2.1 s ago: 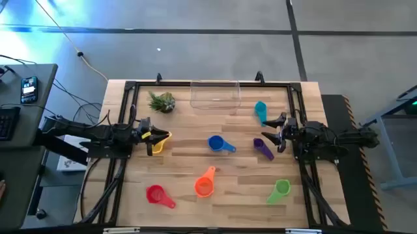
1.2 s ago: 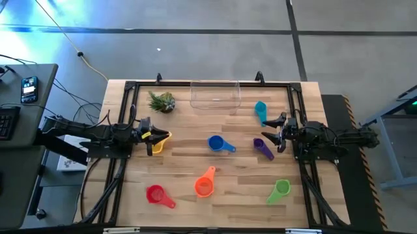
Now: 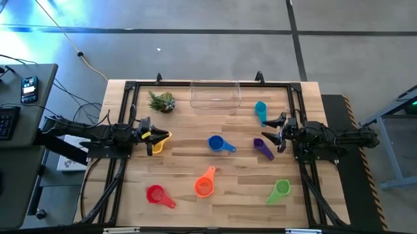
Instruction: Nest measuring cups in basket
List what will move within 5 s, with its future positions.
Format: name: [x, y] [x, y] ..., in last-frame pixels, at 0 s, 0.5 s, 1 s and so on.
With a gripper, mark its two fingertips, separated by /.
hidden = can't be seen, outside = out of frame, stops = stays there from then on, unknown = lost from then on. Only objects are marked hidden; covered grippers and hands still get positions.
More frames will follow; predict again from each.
red measuring cup: [159, 196] [159, 196] [159, 196] [159, 196] [159, 196] [159, 196] [159, 196] [159, 196] [159, 196] [159, 196] [170, 193]
robot's left gripper: [169, 133]/[169, 135] [169, 133]/[169, 135] [168, 126]/[168, 127] [163, 116]/[163, 117] [167, 130]/[167, 131] [167, 160]/[167, 162] [158, 181]/[158, 183] [155, 185]/[155, 187] [155, 183]/[155, 186] [155, 183]/[155, 185] [160, 185]/[160, 185]
robot's right gripper: [261, 133]/[262, 123] [261, 133]/[262, 123] [262, 131]/[263, 121] [269, 121]/[269, 113] [273, 117]/[273, 109] [280, 112]/[279, 105] [282, 111]/[279, 104] [278, 113]/[277, 106] [277, 113]/[276, 106] [277, 114]/[275, 107] [277, 108]/[277, 103]

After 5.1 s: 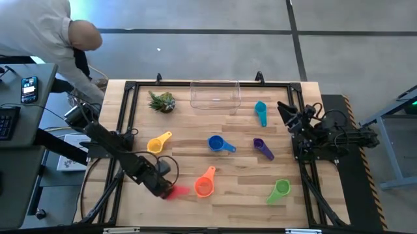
red measuring cup: [173, 192] [197, 178] [201, 179] [204, 181] [207, 182] [207, 182] stops
robot's left gripper: [165, 185]/[165, 185] [190, 180]/[190, 180] [202, 180]/[202, 180] [196, 184]/[196, 184] [195, 185]/[195, 185] [197, 188]/[197, 188] [195, 187]/[196, 187] [195, 186]/[198, 186] [195, 188]/[198, 188] [195, 182]/[198, 183] [191, 160]/[193, 161]
robot's right gripper: [278, 106]/[277, 102] [274, 107]/[275, 104] [273, 107]/[274, 104] [272, 109]/[273, 106] [272, 109]/[273, 106] [272, 109]/[273, 106] [272, 109]/[273, 106] [271, 110]/[272, 106] [271, 111]/[272, 107] [269, 119]/[269, 111] [252, 127]/[254, 117]

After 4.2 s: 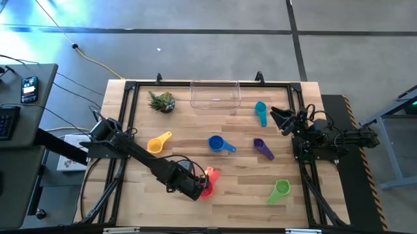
blue measuring cup: [220, 144] [220, 144] [220, 144] [220, 144] [220, 144] [220, 144] [220, 146] [221, 149] [217, 161] [212, 181] [208, 185]
robot's left gripper: [194, 187]/[197, 187] [194, 173]/[197, 174] [187, 153]/[190, 154] [171, 141]/[173, 143] [161, 142]/[162, 143] [159, 141]/[160, 142] [159, 140]/[160, 141] [160, 143]/[161, 144] [168, 149]/[170, 150] [172, 152]/[173, 152] [175, 153]/[177, 153]
robot's right gripper: [270, 112]/[271, 108] [265, 119]/[267, 110] [243, 132]/[245, 122] [221, 143]/[222, 132] [212, 152]/[212, 141] [216, 152]/[216, 144] [217, 149]/[217, 148] [219, 152]/[219, 152] [214, 170]/[214, 170] [216, 187]/[216, 187] [213, 192]/[213, 192]

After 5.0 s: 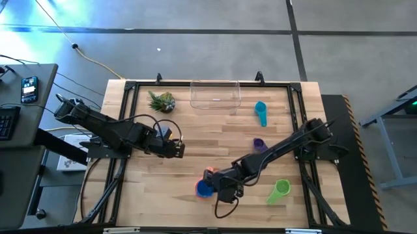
robot's left gripper: [175, 153]/[177, 153] [175, 153]/[177, 153] [175, 153]/[177, 153] [175, 153]/[177, 153] [175, 153]/[177, 153] [174, 152]/[176, 153] [163, 146]/[166, 149] [154, 144]/[157, 147] [158, 149]/[160, 151] [152, 150]/[154, 152] [160, 153]/[160, 153]
robot's right gripper: [213, 192]/[213, 192] [213, 192]/[212, 192] [213, 192]/[212, 192] [211, 191]/[210, 191] [212, 191]/[209, 189] [205, 167]/[204, 163] [207, 143]/[209, 140] [209, 137]/[211, 134] [208, 134]/[210, 131] stops

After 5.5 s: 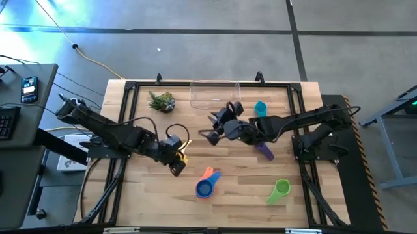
yellow measuring cup: [179, 153] [194, 163] [204, 174] [205, 181] [205, 183] stops
robot's left gripper: [184, 163]/[184, 163] [198, 174]/[198, 174] [209, 183]/[209, 183] [209, 190]/[210, 190] [207, 188]/[209, 190] [208, 187]/[210, 189] [194, 170]/[196, 173] [179, 144]/[181, 147] [173, 121]/[175, 125] [170, 114]/[171, 117] [168, 119]/[169, 123]
robot's right gripper: [209, 116]/[211, 113] [216, 98]/[219, 96] [227, 95]/[230, 92] [229, 96]/[231, 93] [228, 96]/[231, 94] [228, 96]/[231, 94] [229, 99]/[232, 96] [241, 98]/[244, 97] [253, 109]/[260, 106] [258, 136]/[266, 134] [264, 161]/[273, 161]

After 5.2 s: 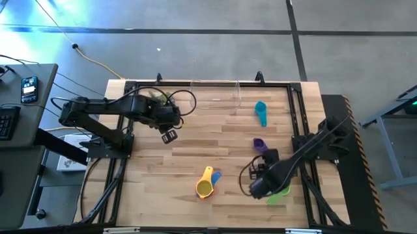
green measuring cup: [280, 191] [280, 191] hidden hidden [280, 191] [276, 176] [265, 151] [255, 131] hidden [253, 112] hidden
robot's left gripper: [168, 121]/[170, 124] [168, 122]/[170, 125] [168, 124]/[170, 127] [168, 125]/[170, 128] [168, 125]/[170, 128] [168, 125]/[170, 128] [174, 121]/[175, 124] [173, 117]/[175, 120] [172, 110]/[174, 113] [171, 108]/[173, 110] [170, 105]/[172, 108]
robot's right gripper: [266, 168]/[275, 168] [272, 183]/[281, 183] [271, 187]/[279, 187] [271, 190]/[280, 190] [275, 192]/[276, 192] [270, 178]/[270, 177] [261, 143]/[261, 143] [247, 126]/[247, 126] [247, 119]/[247, 119] [248, 114]/[248, 114] [255, 102]/[255, 102]

